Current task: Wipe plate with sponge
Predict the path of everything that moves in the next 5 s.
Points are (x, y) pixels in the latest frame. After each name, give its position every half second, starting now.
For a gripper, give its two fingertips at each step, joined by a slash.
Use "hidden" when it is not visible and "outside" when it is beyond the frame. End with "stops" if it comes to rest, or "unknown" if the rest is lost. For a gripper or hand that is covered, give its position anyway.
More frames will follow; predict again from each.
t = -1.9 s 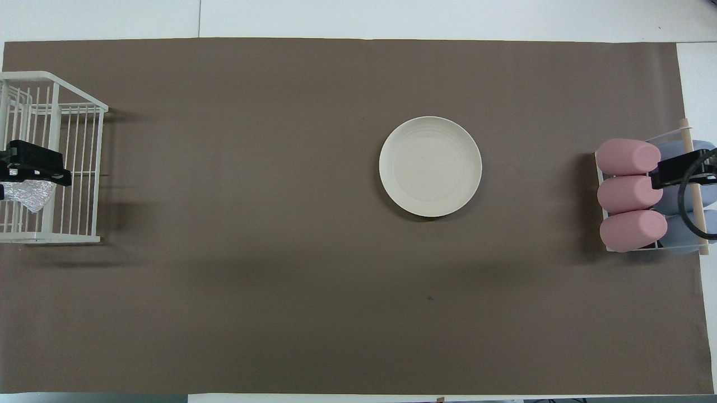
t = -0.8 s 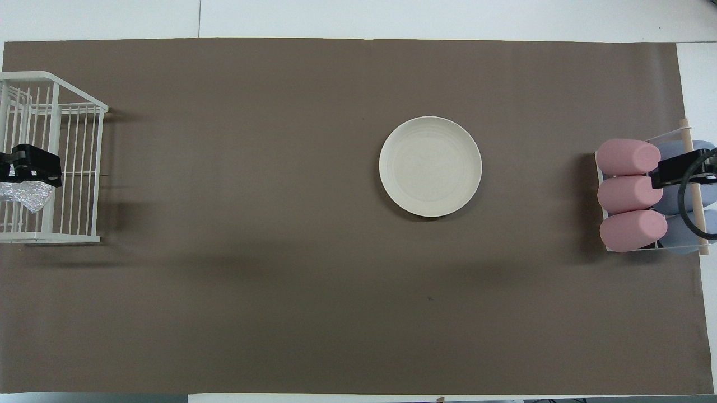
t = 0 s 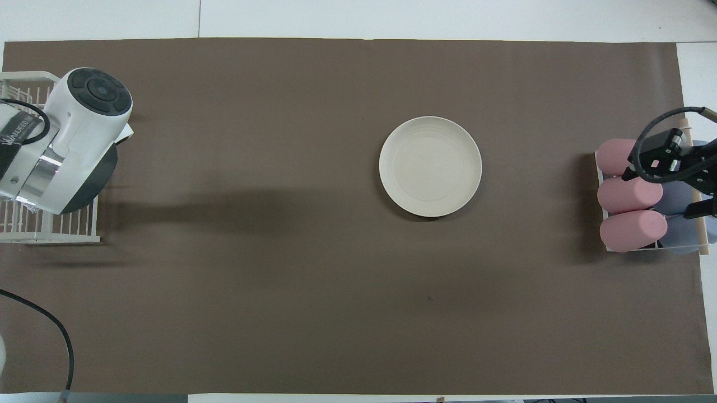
silver mesh sponge: hidden hidden hidden (6, 181) (29, 185) (98, 180) (168, 188) (230, 231) (276, 244) (296, 249) (300, 252)
robot's left gripper: (72, 184)/(11, 174) (61, 184)/(13, 175) (34, 181)/(31, 180) (15, 165)/(12, 165) (43, 170)/(40, 170) (94, 151)/(92, 153) (141, 170)/(141, 172) (212, 225)/(212, 226) (249, 238)/(249, 239) (273, 243)/(273, 244) (278, 245)/(279, 246)
robot's right gripper: (686, 210)/(627, 175) (641, 228)/(602, 172) (635, 228)/(596, 173) (617, 234)/(586, 174) (610, 238)/(580, 178) (595, 226)/(566, 165) (572, 224)/(544, 163) (511, 226)/(490, 162) (495, 234)/(471, 171) (442, 276)/(424, 211) (347, 317)/(335, 252)

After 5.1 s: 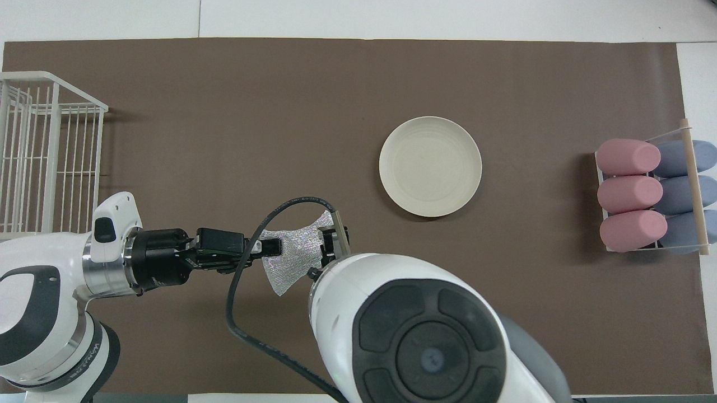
silver mesh sponge: (300, 252) (300, 254) (300, 258) (301, 262) (304, 266) (330, 252) (392, 205) (407, 198) (432, 186) (432, 183) (410, 194)
robot's left gripper: (279, 245)/(279, 246) (279, 246)/(279, 247) (278, 247)/(279, 248) (280, 251)/(280, 251) (278, 252)/(280, 259) (253, 246)/(255, 267) (228, 236)/(223, 255) (205, 246)/(187, 261) (188, 265)/(157, 272) (166, 259)/(127, 265) (164, 257)/(125, 264)
robot's right gripper: (342, 317)/(330, 253) (329, 292)/(319, 232) (321, 288)/(312, 240) (310, 266)/(309, 262) (315, 266)/(314, 262) (370, 231)/(369, 229) (404, 194)/(403, 192) (422, 191)/(421, 189) (444, 176)/(442, 174) (444, 175)/(443, 174) (419, 185)/(418, 184)

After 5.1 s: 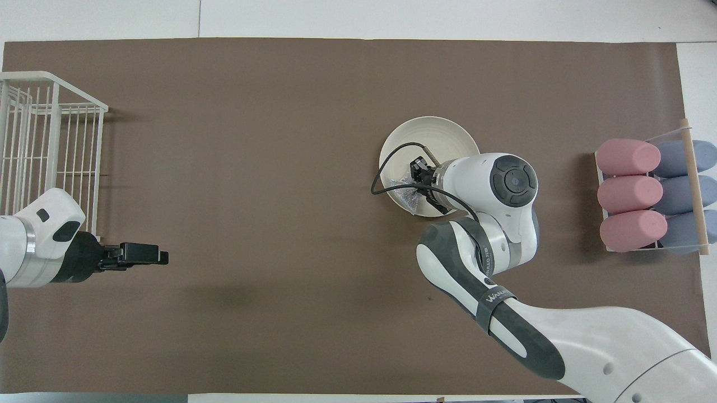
silver mesh sponge: (407, 196) (443, 179) (424, 184) (408, 186) (400, 195) (363, 230) hidden hidden hidden hidden (283, 251)
robot's left gripper: (164, 257)/(125, 263) (163, 255)/(125, 263) (163, 254)/(124, 262) (157, 252)/(119, 262) (167, 239)/(135, 254) (190, 204)/(183, 232) (224, 211)/(222, 242) (284, 232)/(270, 258) (289, 240)/(284, 249) (287, 244)/(286, 245) (272, 239)/(271, 240)
robot's right gripper: (422, 184)/(421, 182) (449, 173)/(448, 171) (410, 189)/(409, 187) (411, 187)/(410, 186) (417, 190)/(416, 187) (370, 238)/(369, 235) (315, 259)/(314, 256) (316, 256)/(316, 253) (316, 256)/(316, 253) (320, 260)/(315, 246) (447, 239)/(406, 187)

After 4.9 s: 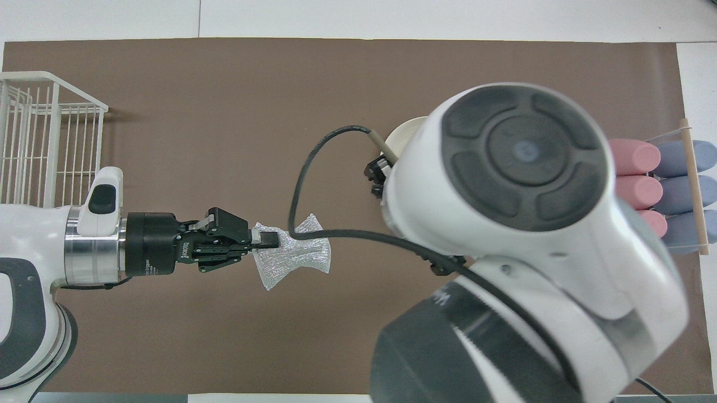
silver mesh sponge: (292, 252) (231, 245) (157, 240) (95, 245) hidden (38, 182) (37, 180) stops
robot's left gripper: (277, 239)/(276, 240) (221, 235)/(220, 236) (149, 225)/(147, 226) (68, 231)/(64, 231) (6, 197)/(3, 196) (37, 173)/(34, 173) (39, 165)/(36, 165) (59, 164)/(21, 159) (67, 161)/(8, 156) (73, 140)/(5, 150) (25, 161)/outside
robot's right gripper: (417, 245)/(384, 197) (606, 199)/(540, 171) (676, 183)/(607, 180) (704, 189)/(636, 196) (712, 189)/(644, 195) stops

